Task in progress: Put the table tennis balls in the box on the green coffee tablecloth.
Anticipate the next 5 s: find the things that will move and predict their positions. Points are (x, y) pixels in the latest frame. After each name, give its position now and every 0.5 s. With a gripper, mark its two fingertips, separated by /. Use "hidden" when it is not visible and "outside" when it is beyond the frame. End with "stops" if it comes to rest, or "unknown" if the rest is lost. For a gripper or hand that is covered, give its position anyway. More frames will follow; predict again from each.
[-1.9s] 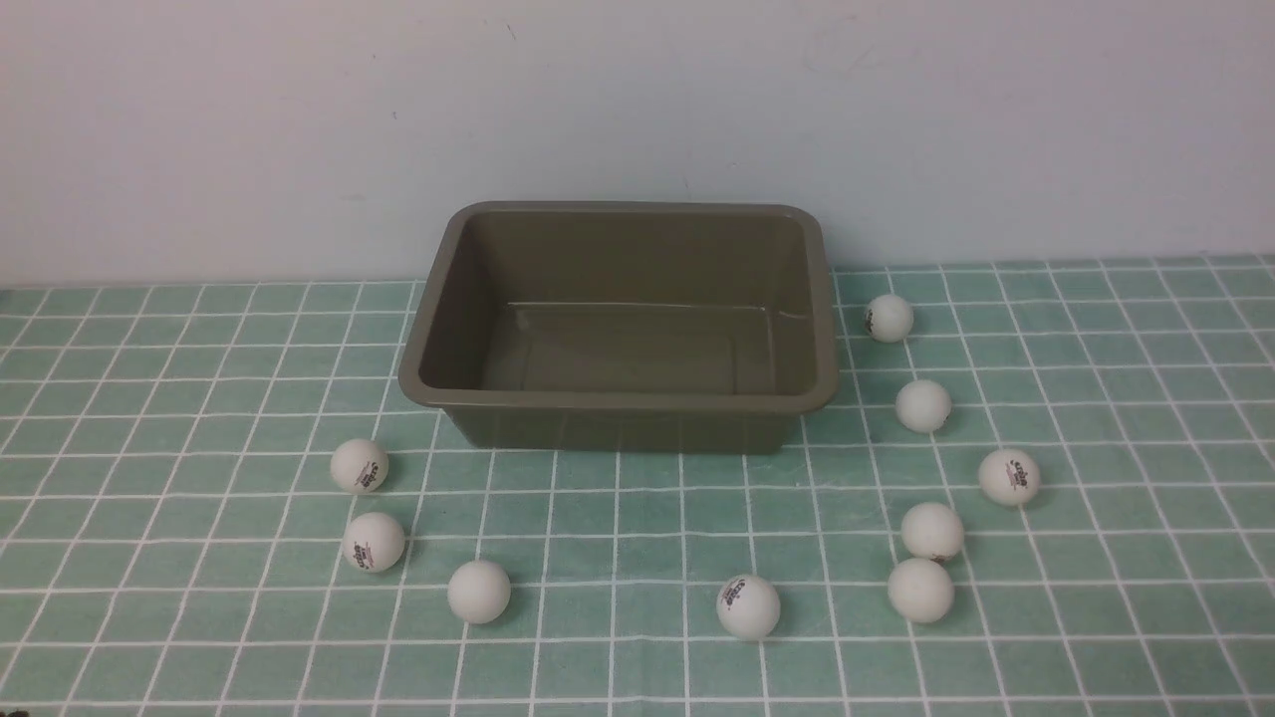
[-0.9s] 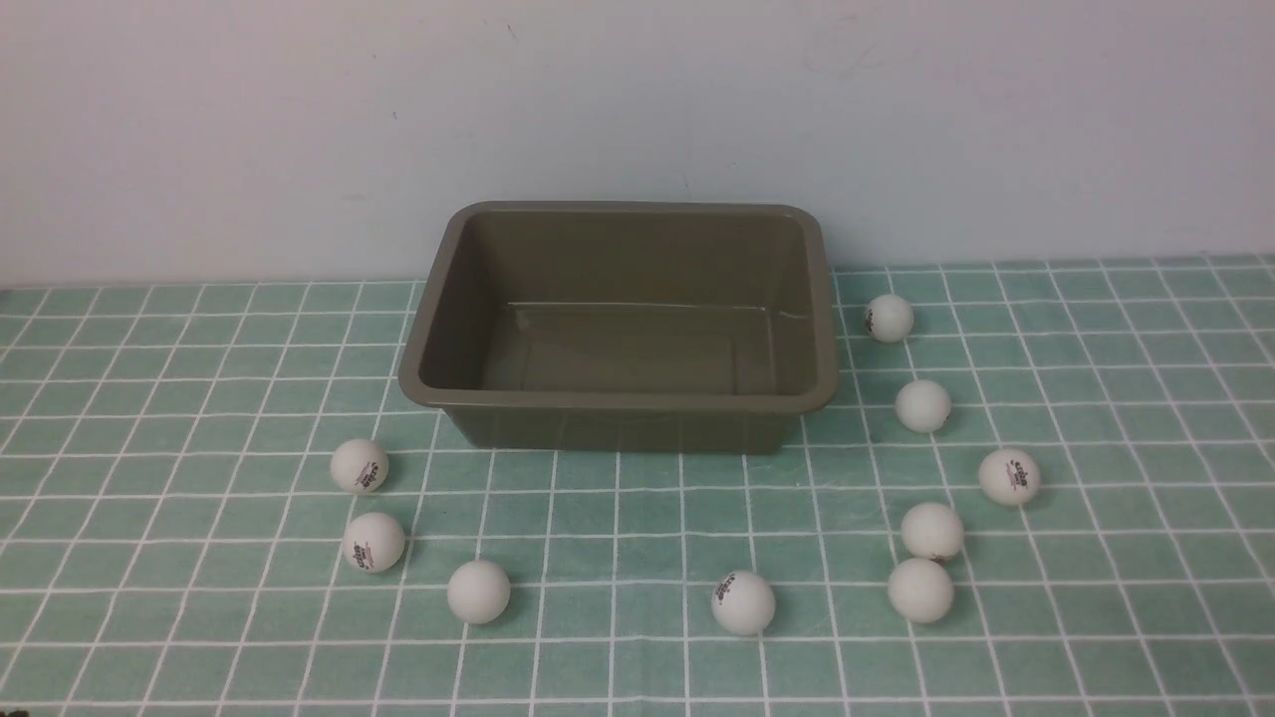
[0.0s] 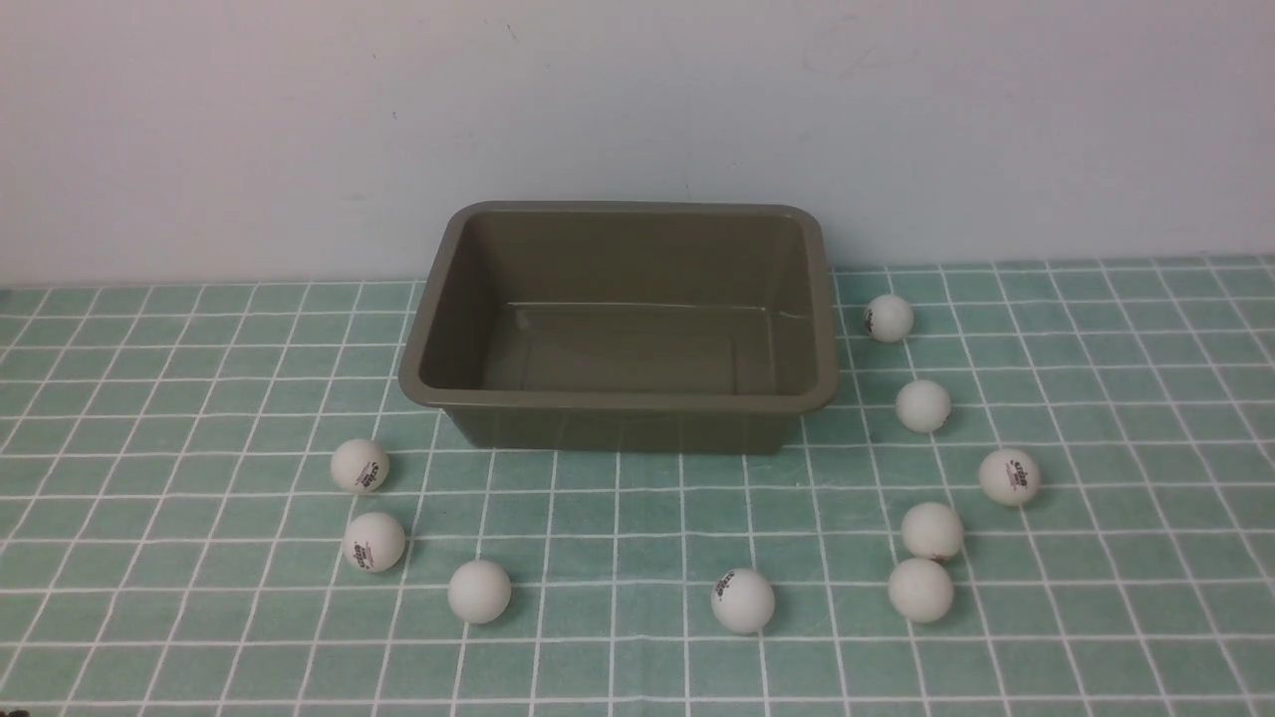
right gripper: outside (1151, 299)/(1167, 259) outside outside (1010, 264)/(998, 231) (948, 258)/(905, 218) (917, 280)/(874, 252) (890, 302)/(859, 274) (880, 317)/(855, 290) (880, 326)/(852, 301) (887, 333)/(851, 309)

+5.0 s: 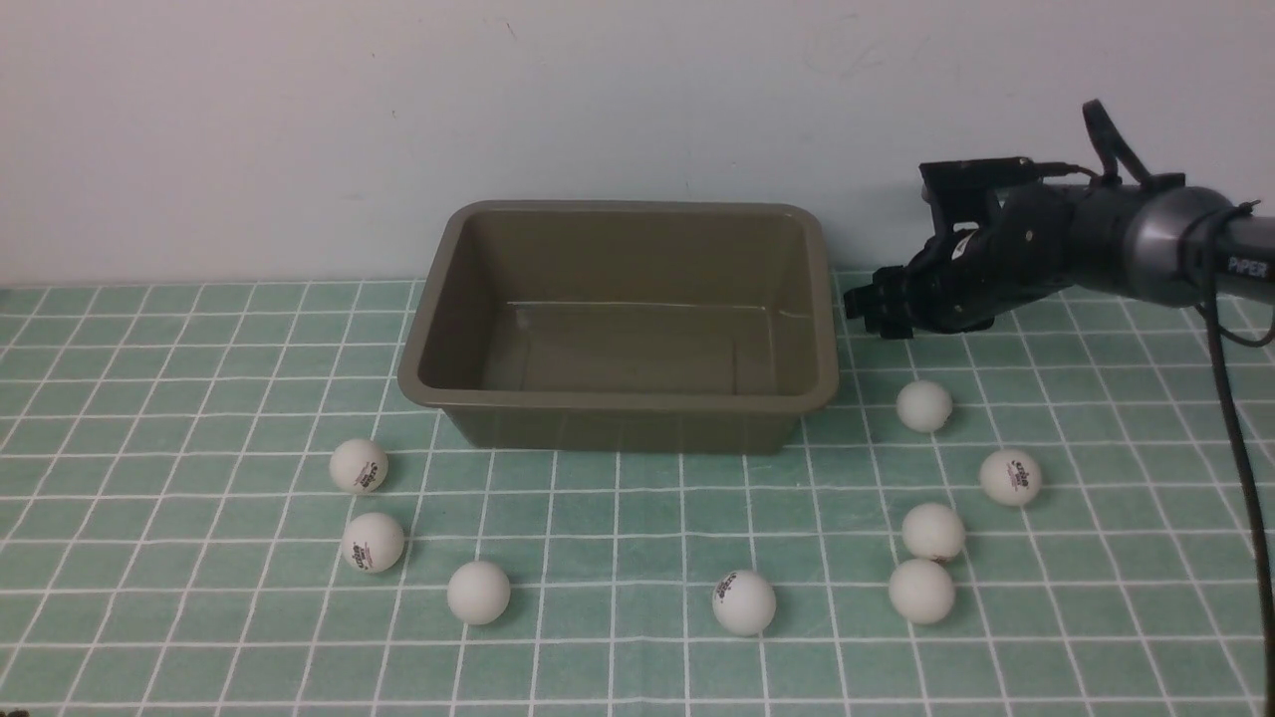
white table tennis ball: hidden hidden (819, 267) hidden hidden (688, 362) (683, 350) (677, 339) (668, 342) (661, 351) (657, 354)
right gripper: (887, 333)/(851, 309) (889, 327)/(859, 301) (803, 279)/(795, 249) (701, 339)/(667, 319) (705, 327)/(668, 306) (727, 326)/(690, 304) (824, 361)/(794, 338) (920, 396)/(898, 372) (912, 412)/(889, 385) (901, 358)/(883, 329) (701, 275)/(677, 259)

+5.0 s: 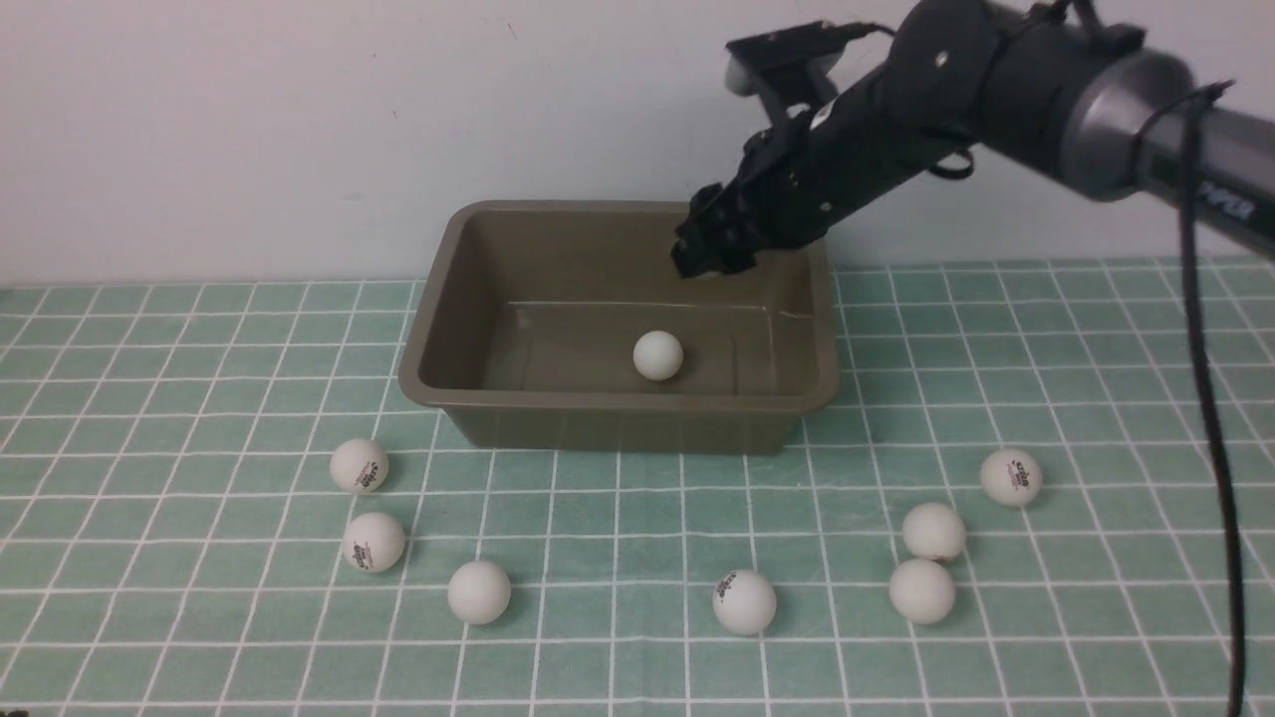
white table tennis ball: (657, 354) (622, 337) (575, 309) (569, 300) (587, 303) (607, 308) (618, 309) (624, 311) (624, 310) (605, 305) (589, 303)
white table tennis ball: (1008, 476) (1008, 476) (1008, 476) (1008, 476) (1008, 476) (1010, 477) (936, 410) (770, 294) (696, 378) (578, 364) (503, 366)
right gripper: (701, 275)/(677, 259) (708, 330)/(675, 320) (864, 274)/(836, 265) (977, 352)/(955, 327) (989, 468)/(970, 429) (986, 479)/(970, 441) (912, 427)/(900, 392) (749, 301)/(738, 271) (739, 344)/(721, 312) (880, 312)/(862, 279) (958, 349)/(941, 315)

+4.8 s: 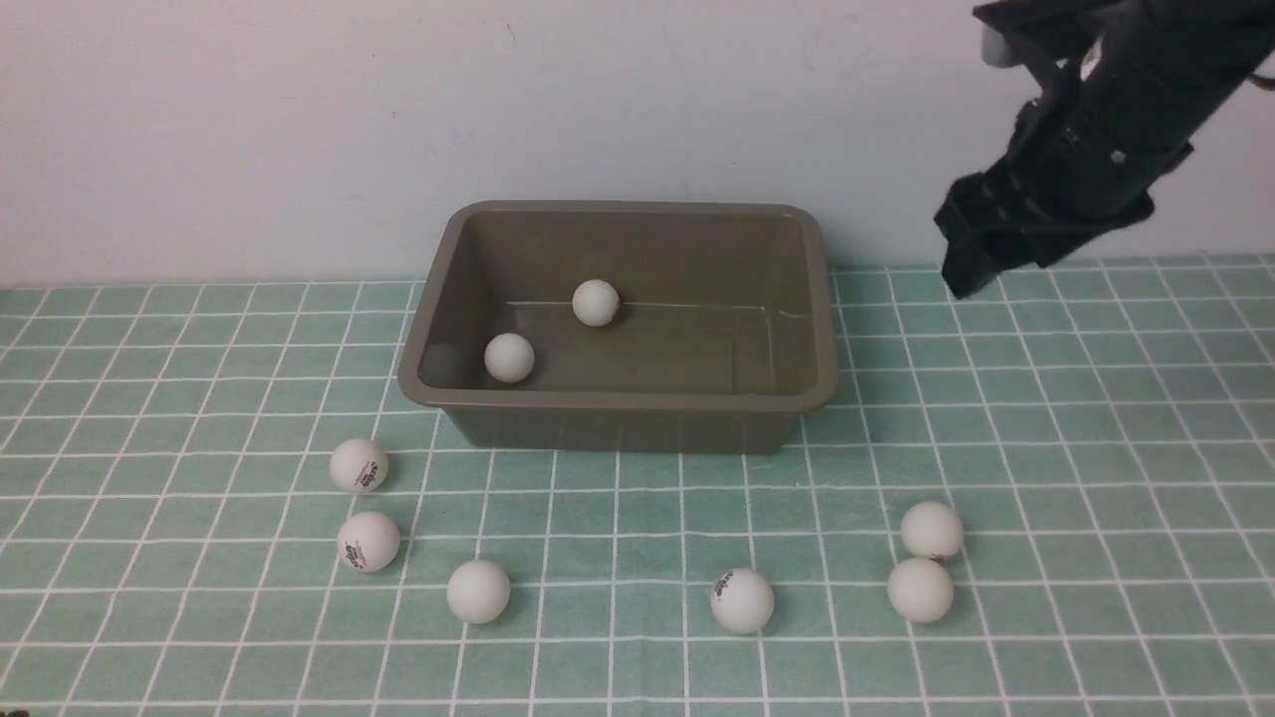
white table tennis ball: (594, 303) (581, 303) (581, 305) (592, 309) (602, 309) (604, 309) (604, 309) (604, 309) (575, 307) (563, 300) (584, 303)
white table tennis ball: hidden hidden hidden hidden hidden hidden hidden (753, 412) hidden (663, 408) (649, 408)
white table tennis ball: (508, 356) (497, 381) (490, 399) hidden hidden hidden hidden (578, 408) (584, 408) (573, 407) (561, 406)
white table tennis ball: (932, 532) (932, 532) (917, 532) (898, 532) (913, 529) (898, 475) (779, 291) (693, 360) (543, 347) (512, 358) (510, 367)
right gripper: (964, 293)/(946, 259) (950, 434)/(933, 398) (911, 519)/(896, 479) (888, 541)/(874, 500) (886, 550)/(873, 509) (869, 489)/(853, 452) (753, 307)/(735, 275) (723, 342)/(702, 311) (811, 336)/(789, 303) (1002, 275)/(985, 245) (1004, 388)/(985, 358)

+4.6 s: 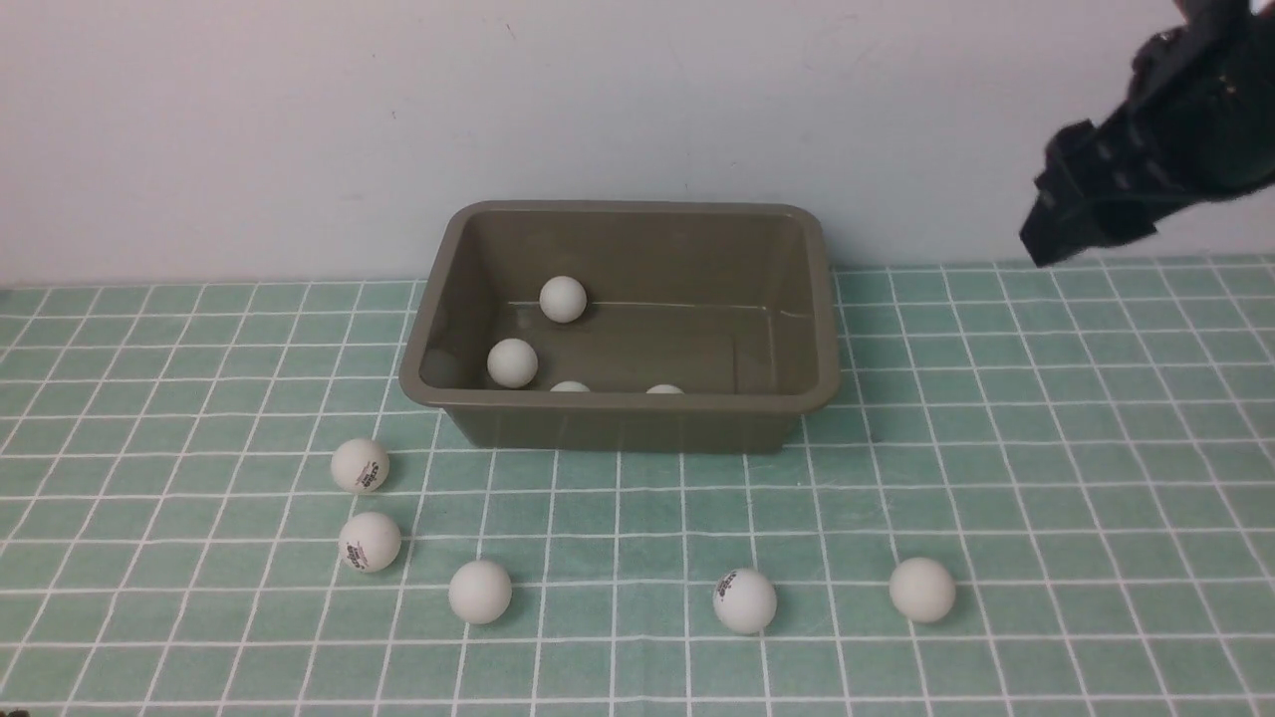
white table tennis ball: (562, 299) (589, 304) (618, 308) (649, 310) (679, 311) (707, 311) (691, 309) (670, 309) (668, 310) (678, 311) (687, 311)
white table tennis ball: (663, 408) (646, 408) (643, 408) (660, 408) (673, 408) (682, 408) (673, 408) hidden (580, 410) stops
white table tennis ball: (570, 406) (559, 406) (554, 406) (561, 406) (564, 406) (564, 406) (564, 406) (557, 406) (535, 406) (526, 410) hidden
white table tennis ball: (920, 590) (920, 590) (921, 590) (922, 590) hidden hidden hidden (747, 354) (753, 319) (755, 303) (755, 303)
right gripper: (1044, 261)/(1028, 231) (994, 420)/(974, 390) (954, 538)/(929, 509) (927, 595)/(897, 565) (853, 522)/(825, 494) (748, 364)/(725, 338) (709, 349)/(679, 325) (708, 330)/(684, 306) (767, 247)/(745, 222) (821, 498)/(789, 471) (743, 609)/(692, 590)

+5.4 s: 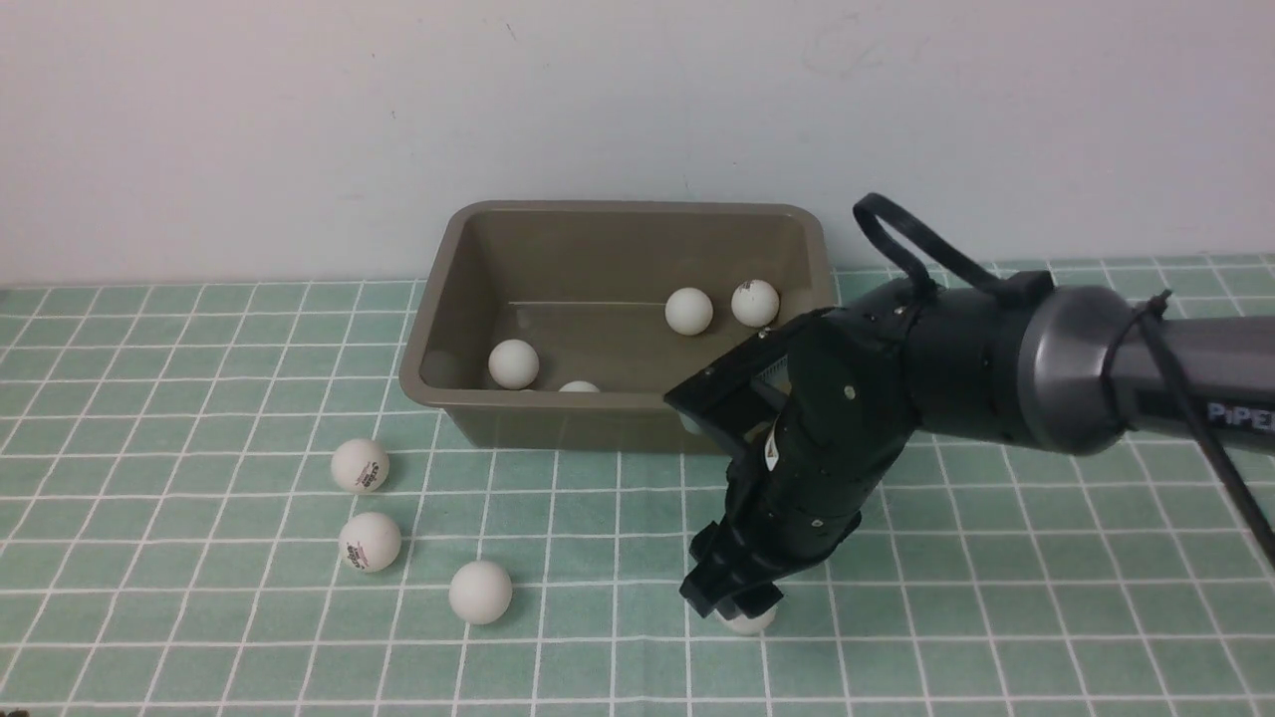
white table tennis ball: (743, 601) hidden hidden hidden (651, 382) (643, 370) (632, 370) (622, 375) stops
right gripper: (741, 617)/(687, 597) (720, 603)/(669, 583) (624, 397)/(580, 379) (653, 380)/(612, 370) (653, 364)/(606, 356) (659, 279)/(624, 275) outside outside outside outside outside
left gripper: outside outside outside outside outside outside (44, 667)/(74, 689) (14, 618)/(32, 633) outside outside outside

